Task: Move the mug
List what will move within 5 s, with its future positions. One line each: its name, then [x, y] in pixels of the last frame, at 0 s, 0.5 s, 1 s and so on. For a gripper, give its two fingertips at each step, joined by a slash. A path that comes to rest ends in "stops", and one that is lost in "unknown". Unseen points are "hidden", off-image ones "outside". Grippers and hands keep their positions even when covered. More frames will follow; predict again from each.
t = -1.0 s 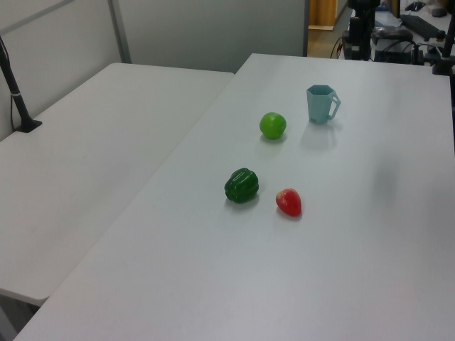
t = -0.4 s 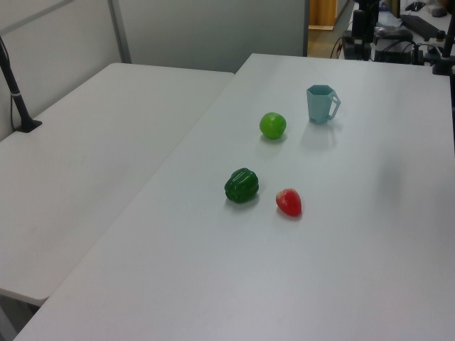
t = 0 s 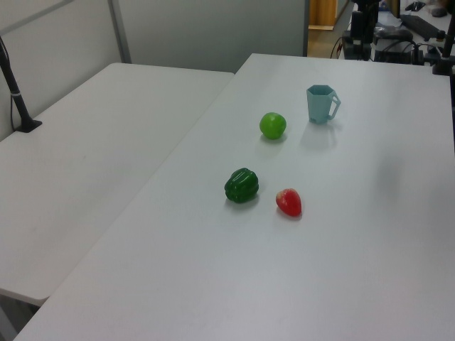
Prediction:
light blue hexagonal mug: [322, 104] [322, 104] [322, 104] [322, 104] [322, 104] [322, 104] [319, 104] [316, 98] [300, 81] [288, 98] [283, 134]
gripper: [367, 43]/[356, 53] [358, 59]/[343, 69] [350, 81]/[335, 91] [339, 101]/[326, 110] [342, 106]/[331, 114] [340, 109]/[332, 115] [338, 110]/[333, 113] [336, 106]/[332, 109] [327, 81]/[323, 84] [305, 102]/[302, 106] [307, 137]/[304, 141]

